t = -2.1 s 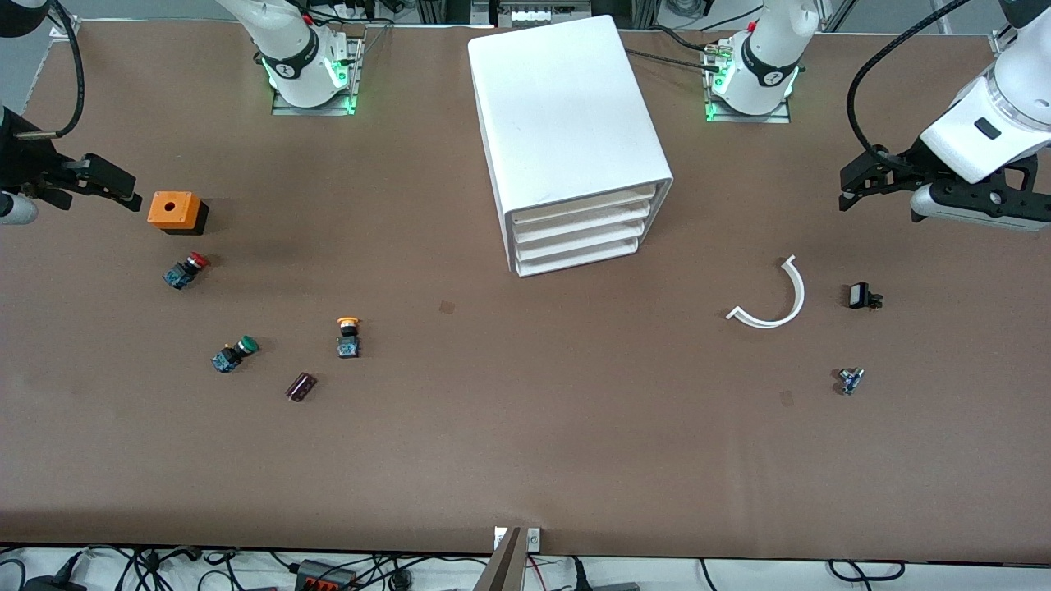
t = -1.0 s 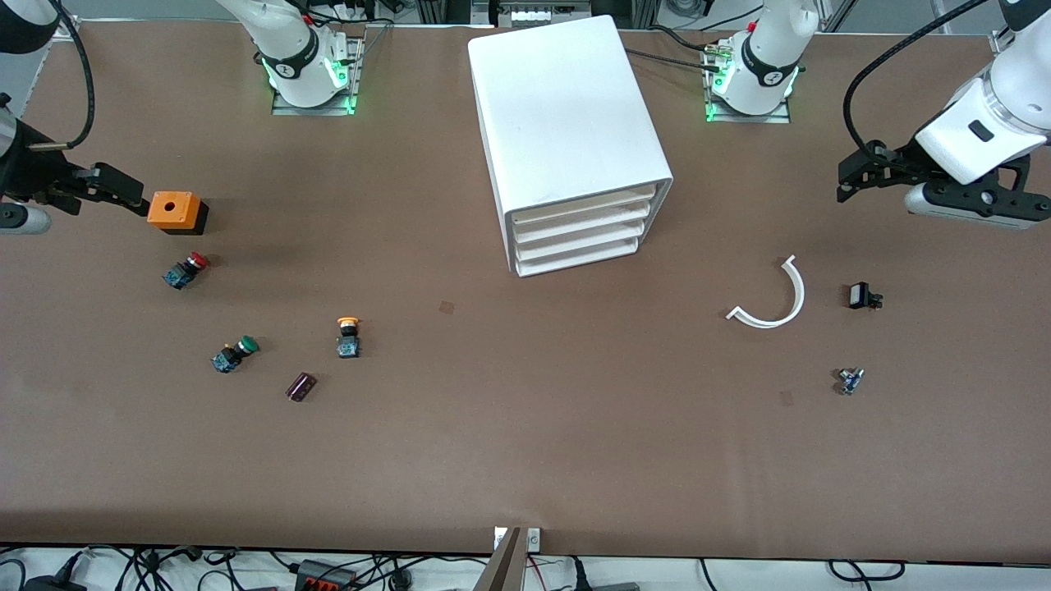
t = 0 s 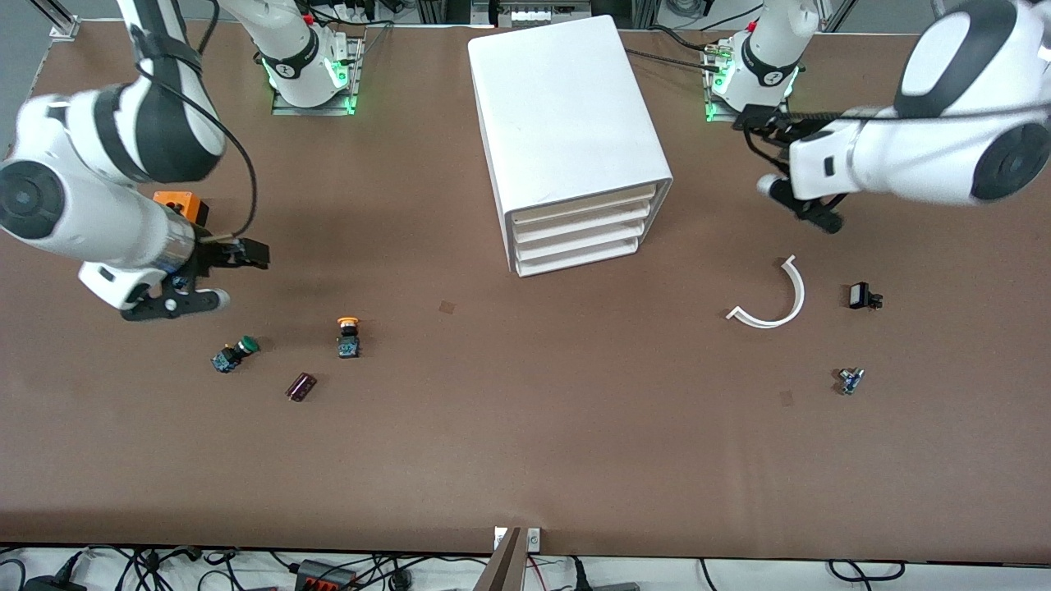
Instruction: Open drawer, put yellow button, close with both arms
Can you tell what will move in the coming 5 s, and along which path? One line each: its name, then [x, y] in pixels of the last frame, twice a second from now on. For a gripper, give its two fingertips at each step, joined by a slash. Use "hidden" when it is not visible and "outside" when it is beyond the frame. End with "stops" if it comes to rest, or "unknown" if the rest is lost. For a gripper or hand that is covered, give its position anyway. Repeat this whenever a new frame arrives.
yellow button: [348, 337] [348, 337] [348, 337] [348, 337] [347, 338] [346, 344] [346, 346] [374, 333] [431, 307] [491, 279] [551, 251]
white drawer: [585, 207] [585, 207] [585, 207] [585, 207] [585, 207] [585, 207] [587, 215] [591, 228] [593, 232] stops
robot's left gripper: [739, 123]/[781, 150] [675, 197]/[687, 227] [631, 220]/[636, 244] [608, 205]/[612, 227] [602, 193]/[604, 212] [601, 196]/[601, 201] [604, 214]/[604, 219] [615, 253]/[615, 257] [624, 263]/[624, 278] [653, 267]/[666, 286] [703, 285]/[740, 300]
robot's right gripper: [205, 270]/[259, 264] [260, 313]/[308, 306] [306, 329]/[350, 323] [318, 332]/[361, 325] [328, 337]/[362, 332] [337, 344]/[355, 342] [324, 353]/[345, 350] [359, 345]/[381, 338] [420, 294]/[444, 288] [516, 248]/[540, 243] [554, 240]/[576, 234]

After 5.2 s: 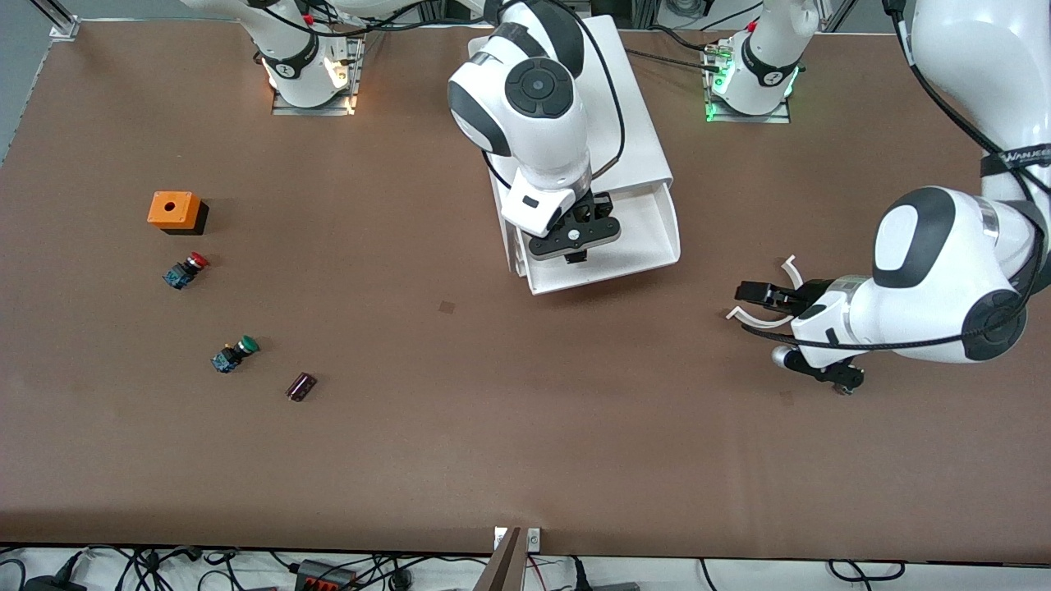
white drawer: [596, 236] [596, 236] [596, 236] [596, 236] [596, 236] [594, 232] [591, 227] [589, 221] [587, 215] [585, 209] [585, 207]
robot's left gripper: [740, 294]/[786, 308] [780, 313]/[835, 327] [772, 314]/[827, 326] [761, 315]/[817, 320] [675, 312]/[728, 307] [601, 304]/[650, 298] [583, 285]/[631, 278] [573, 259]/[621, 253] [561, 242]/[608, 236] [556, 227]/[602, 222] [568, 240]/[615, 233]
robot's right gripper: [560, 245]/[582, 239] [576, 243]/[598, 239] [570, 244]/[604, 238] [516, 244]/[575, 238] [330, 301]/[392, 304] [163, 336]/[225, 337] [102, 307]/[165, 313] [49, 263]/[114, 268] [30, 235]/[100, 238] [50, 215]/[117, 217] [55, 197]/[122, 199]

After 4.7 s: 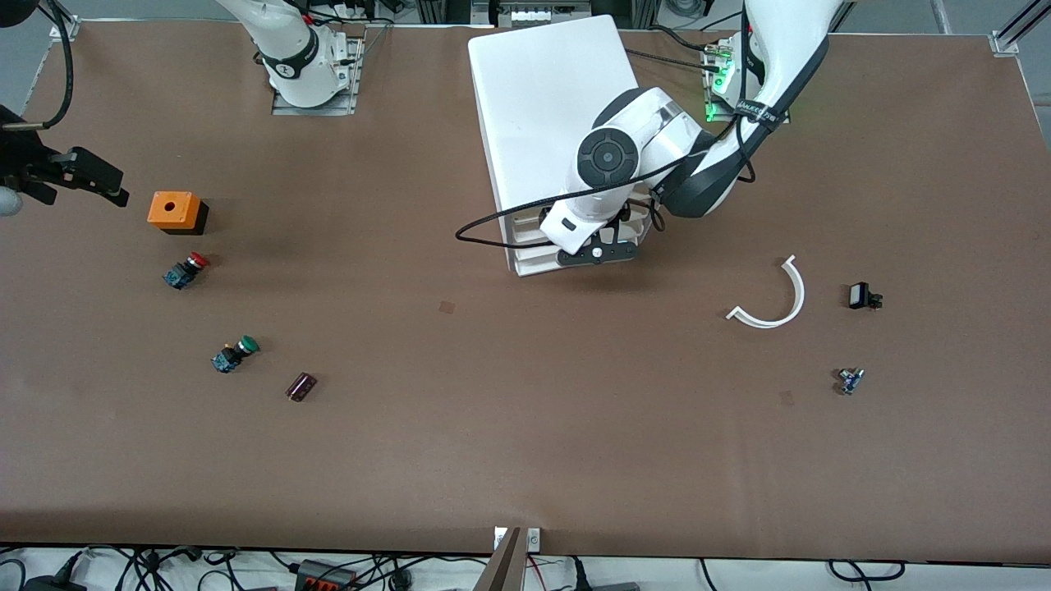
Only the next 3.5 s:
robot's left gripper: [557, 227]/[604, 222] [601, 262]/[650, 254] [729, 267]/[788, 266] [840, 232]/[906, 244] [869, 210]/[934, 218] [868, 206]/[932, 214] [863, 204]/[927, 213] [863, 196]/[928, 205]

